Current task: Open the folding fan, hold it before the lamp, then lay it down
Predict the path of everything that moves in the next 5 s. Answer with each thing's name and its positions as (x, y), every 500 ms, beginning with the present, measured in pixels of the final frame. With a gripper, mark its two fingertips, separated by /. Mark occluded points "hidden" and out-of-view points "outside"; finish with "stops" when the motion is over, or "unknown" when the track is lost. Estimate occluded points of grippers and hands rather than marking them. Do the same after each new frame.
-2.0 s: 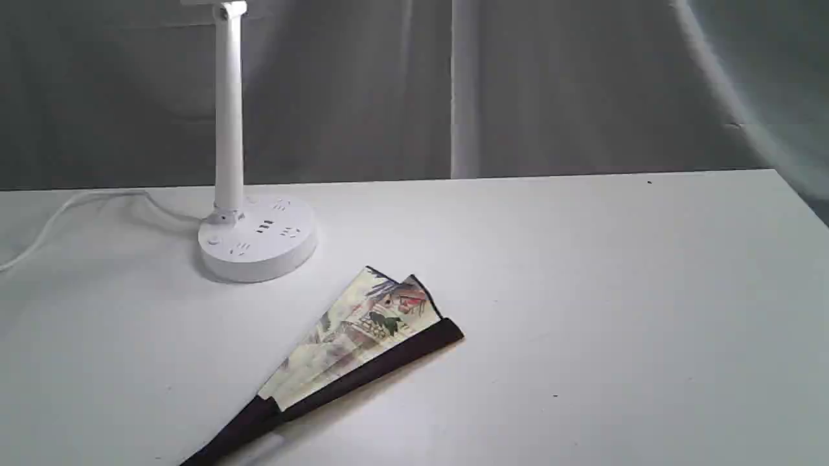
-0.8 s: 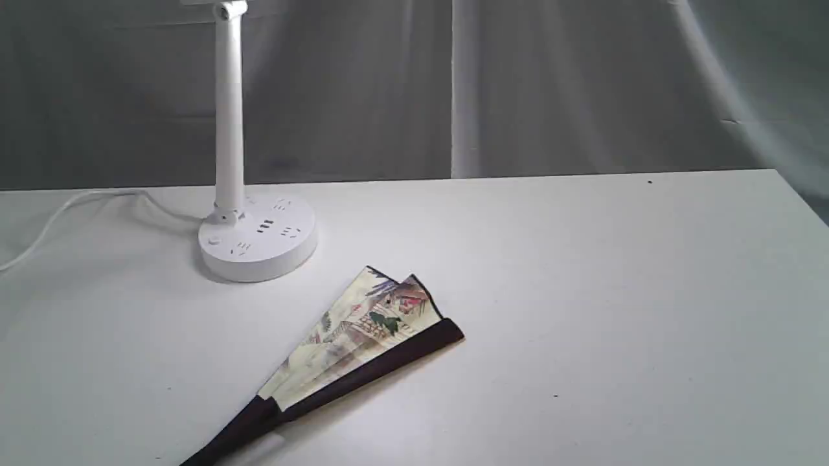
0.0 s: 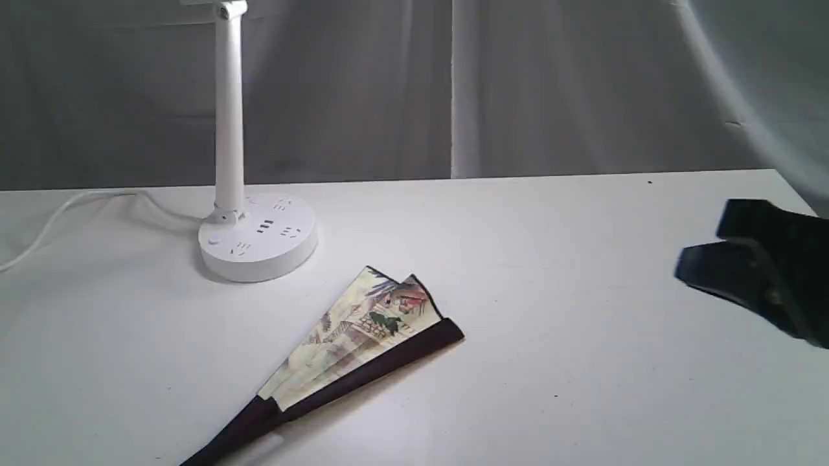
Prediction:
painted folding fan: (343, 356) (343, 356) (343, 356) (343, 356) (343, 356) (343, 356) (343, 356) (343, 356) (327, 351) (303, 343) (300, 342)
robot's right gripper: (700, 269)/(700, 269) (531, 309)/(531, 309) (691, 133)/(691, 133) (696, 212)/(696, 212) (633, 155)/(633, 155) (485, 235)/(485, 235) (400, 324)/(449, 338) (339, 369)/(422, 408) (280, 342)/(351, 392) (319, 352)/(340, 372) (327, 350)/(339, 360)

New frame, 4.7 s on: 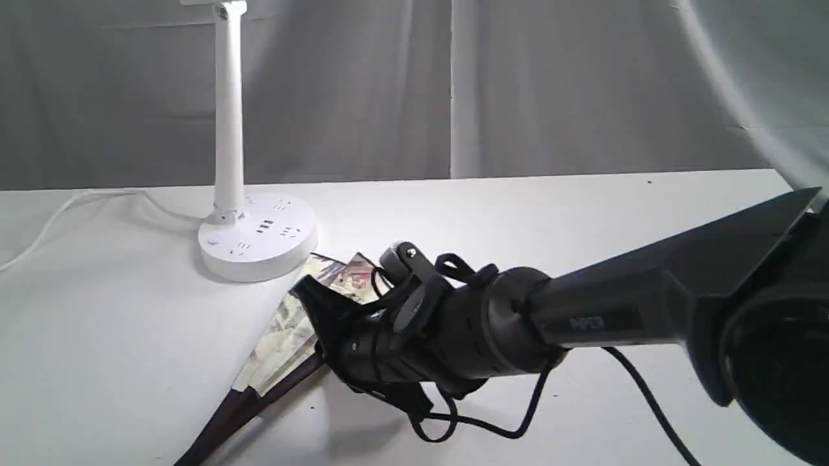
painted folding fan: (301, 342) (300, 342) (299, 342) (299, 342) (299, 342) (299, 342) (301, 342) (321, 339) (340, 334) (382, 349) (408, 359)
robot's right gripper: (328, 354)/(339, 366) (327, 347)/(328, 348) (321, 345)/(321, 345) (321, 391)/(336, 359) (284, 448)/(277, 349) (279, 419)/(262, 342) (280, 409)/(270, 375) (294, 395)/(289, 376) (302, 345)/(301, 333) (348, 396)/(344, 386) (358, 415)/(355, 404)

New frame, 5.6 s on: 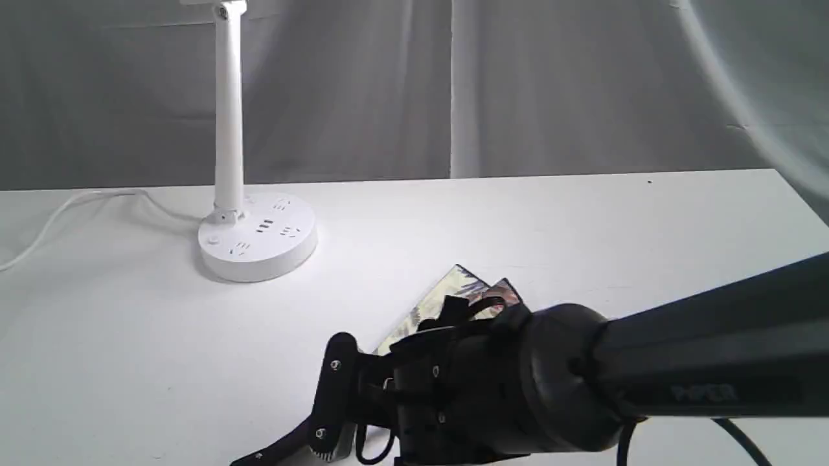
painted folding fan: (420, 357) (420, 357) (420, 357) (420, 357) (420, 357) (420, 357) (420, 357) (419, 361) (411, 355) (397, 346) (387, 344)
robot's left gripper: outside outside outside (82, 284)/(82, 284) (169, 301)/(169, 301) (270, 330)/(270, 330) (289, 404)/(289, 404) (300, 442)/(300, 442) outside stops
robot's right gripper: (426, 458)/(443, 365) (468, 380)/(536, 319) (525, 322)/(610, 317) (457, 273)/(517, 323) (431, 304)/(491, 354) (394, 387)/(451, 434) (364, 368)/(432, 431) (382, 338)/(437, 416) (384, 306)/(433, 378) (375, 287)/(431, 343) (404, 267)/(447, 300)

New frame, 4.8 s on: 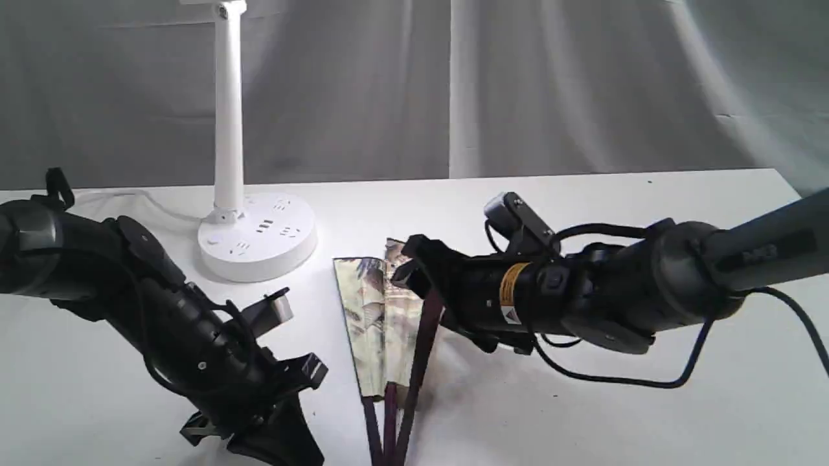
painted folding fan: (387, 344) (387, 344) (387, 343) (386, 342) (385, 341) (383, 335) (380, 330) (380, 325) (381, 321) (382, 305) (421, 264)
robot's left gripper: outside (333, 442)/(333, 442) (353, 331)/(353, 331) (370, 329)/(371, 329) (356, 344)/(356, 344) (348, 349)/(348, 349) (347, 353)/(347, 353) (347, 359)/(347, 359) (341, 358)/(341, 358) (329, 354)/(339, 354) (362, 340)/(369, 339)
robot's right gripper: (401, 276)/(445, 313) (432, 285)/(480, 314) (431, 286)/(479, 313) (415, 278)/(462, 306) (400, 298)/(451, 327) (339, 279)/(379, 316) (347, 308)/(372, 319) (385, 295)/(388, 298) (390, 294)/(392, 296) (382, 272)/(384, 274) (440, 224)/(441, 227)

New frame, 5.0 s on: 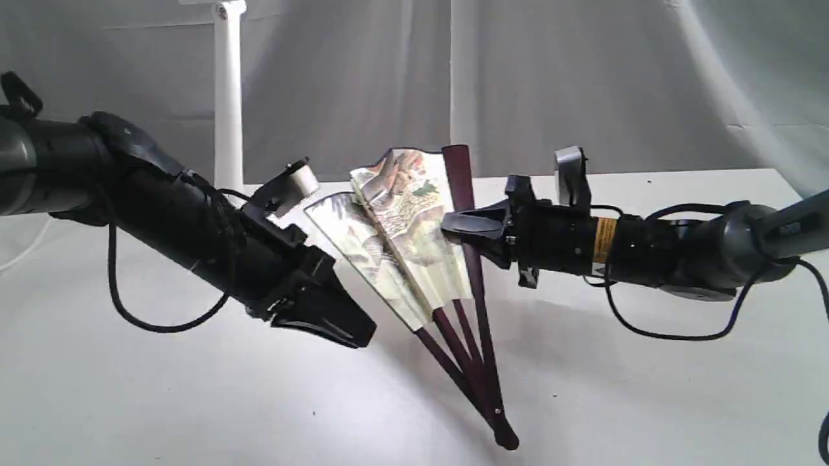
painted folding fan: (421, 264) (444, 229) (463, 194) (493, 183) (495, 197) (497, 211) (488, 194) (485, 193) (480, 206) (457, 206) (449, 218)
robot's left gripper: (362, 340)/(369, 339) (348, 318)/(351, 318) (257, 291)/(257, 291) (242, 291)/(242, 291) (223, 292)/(223, 292) (227, 292)/(227, 292) (238, 321)/(238, 321) (264, 289)/(315, 261) (302, 229)/(340, 160) (294, 275)/(351, 284) outside/(65, 298)
robot's right gripper: (440, 224)/(441, 227) (462, 187)/(463, 188) (481, 162)/(483, 163) (513, 136)/(516, 136) (557, 116)/(560, 115) (533, 119)/(536, 120) (573, 105)/(572, 110) (585, 148)/(585, 153) (564, 148)/(563, 153) (547, 146)/(546, 151) (541, 155)/(541, 160)

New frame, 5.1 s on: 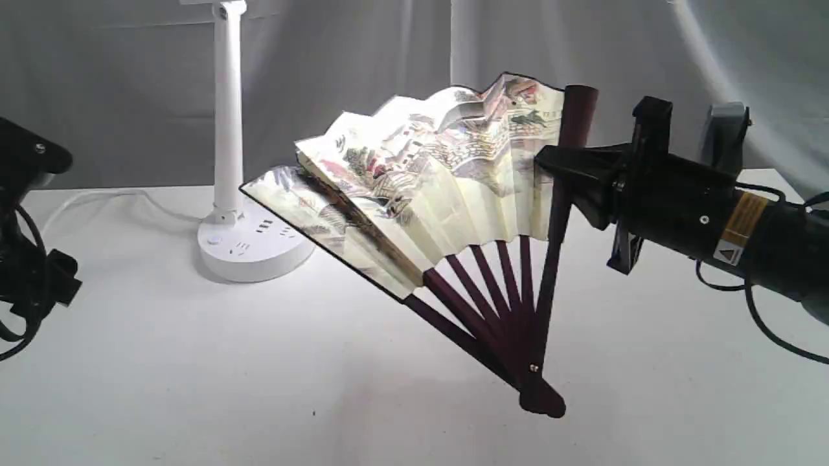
painted folding fan: (448, 221) (447, 226) (447, 227) (448, 228) (451, 223) (450, 221) (449, 220) (452, 222) (458, 212) (462, 199) (462, 195)
robot's left gripper: outside/(36, 290) (88, 296)/(134, 291) (180, 276)/(197, 277) (177, 236)/(180, 235) (285, 277)/(307, 235) (312, 269)/(320, 217) (354, 230)/(359, 183) (366, 227)/(368, 214) (366, 241)/(374, 203) (358, 252)/(369, 204) (327, 231)/(333, 184)
robot's right gripper: (541, 155)/(541, 160) (539, 158)/(539, 163) (538, 160)/(538, 164) (538, 159)/(539, 164) (538, 158)/(539, 162) (539, 157)/(539, 161) (542, 153)/(542, 157) (540, 155)/(540, 159) (552, 139)/(552, 144) (558, 132)/(558, 137) (556, 133)/(556, 138)

